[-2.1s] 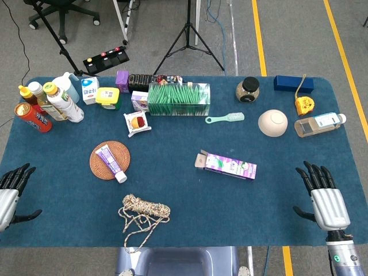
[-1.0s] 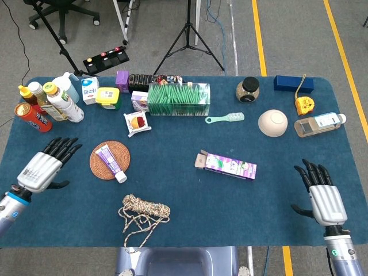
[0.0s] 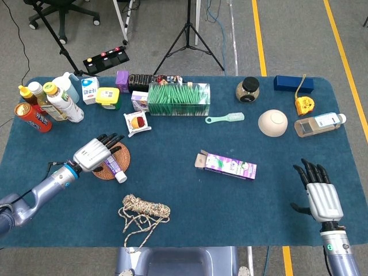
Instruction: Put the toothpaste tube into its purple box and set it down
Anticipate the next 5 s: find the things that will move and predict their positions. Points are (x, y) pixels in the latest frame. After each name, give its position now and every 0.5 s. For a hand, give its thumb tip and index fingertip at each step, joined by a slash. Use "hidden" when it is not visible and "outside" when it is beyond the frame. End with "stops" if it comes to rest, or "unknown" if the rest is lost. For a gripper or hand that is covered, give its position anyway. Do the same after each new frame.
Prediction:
purple toothpaste tube: (111, 163) (111, 163) (112, 165) (111, 164) (106, 160) (96, 153) (92, 151) (90, 150) (86, 149) stops
left robot hand: (103, 168)/(121, 148) (107, 168)/(120, 152) (108, 167)/(119, 153) (107, 167)/(115, 154) (102, 164)/(108, 152) (92, 158)/(97, 145) (87, 156)/(92, 143) (85, 154)/(88, 142) (82, 153)/(85, 141) stops
right robot hand: (290, 204)/(293, 165) (291, 204)/(294, 166) (290, 205)/(293, 167) (289, 206)/(291, 167) (284, 206)/(284, 168) (267, 200)/(264, 161) (246, 193)/(245, 156) (233, 187)/(232, 154) (239, 183)/(242, 151) (237, 181)/(240, 154) (235, 178)/(238, 155)

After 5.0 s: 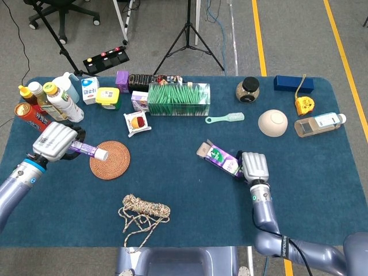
purple toothpaste tube: (84, 148) (86, 150) (108, 156) (124, 161) (131, 163) (135, 164) (138, 165) (142, 166) (147, 168) (151, 170) (153, 168)
purple toothpaste box: (225, 162) (218, 165) (199, 174) (191, 177) (185, 179) (181, 180) (179, 179) (177, 178) (176, 178) (175, 178) (177, 176)
left robot hand: (79, 153)/(83, 140) (81, 154)/(85, 141) (101, 160)/(107, 147) (117, 164)/(124, 152) (124, 166)/(131, 154) (128, 168)/(135, 154) (131, 168)/(138, 155) (134, 170)/(141, 156) (138, 171)/(146, 158) (142, 173)/(151, 159) (142, 172)/(155, 147)
right robot hand: (235, 178)/(238, 155) (229, 179)/(227, 156) (214, 187)/(209, 163) (205, 191)/(201, 166) (199, 193)/(195, 168) (195, 194)/(191, 168) (192, 193)/(190, 168) (191, 194)/(188, 168) (189, 194)/(187, 168) (188, 193)/(186, 167) (190, 191)/(188, 165)

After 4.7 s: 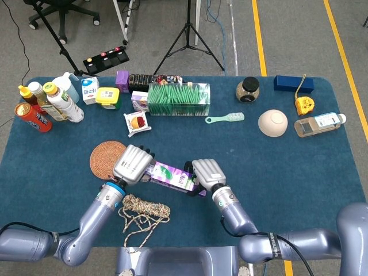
purple toothpaste tube: (153, 171) (153, 166) (150, 157) (147, 152) hidden hidden hidden hidden hidden hidden hidden
purple toothpaste box: (175, 178) (179, 174) (181, 170) (178, 165) (178, 155) (181, 156) (197, 158) (213, 158) (226, 154) (230, 153) (231, 153)
left robot hand: (144, 174)/(152, 160) (141, 170)/(158, 139) (125, 159)/(140, 124) (108, 150)/(118, 112) (103, 147)/(111, 106) (99, 149)/(106, 108) (91, 155)/(98, 116) (84, 161)/(90, 122) (82, 161)/(87, 123) (75, 166)/(79, 126) (50, 182)/(45, 138)
right robot hand: (187, 193)/(186, 167) (191, 190)/(190, 164) (191, 186)/(193, 161) (189, 183)/(190, 158) (187, 175)/(190, 150) (190, 175)/(192, 150) (210, 173)/(208, 149) (228, 170)/(223, 147) (238, 167)/(231, 142) (245, 168)/(234, 138) (266, 167)/(259, 132)

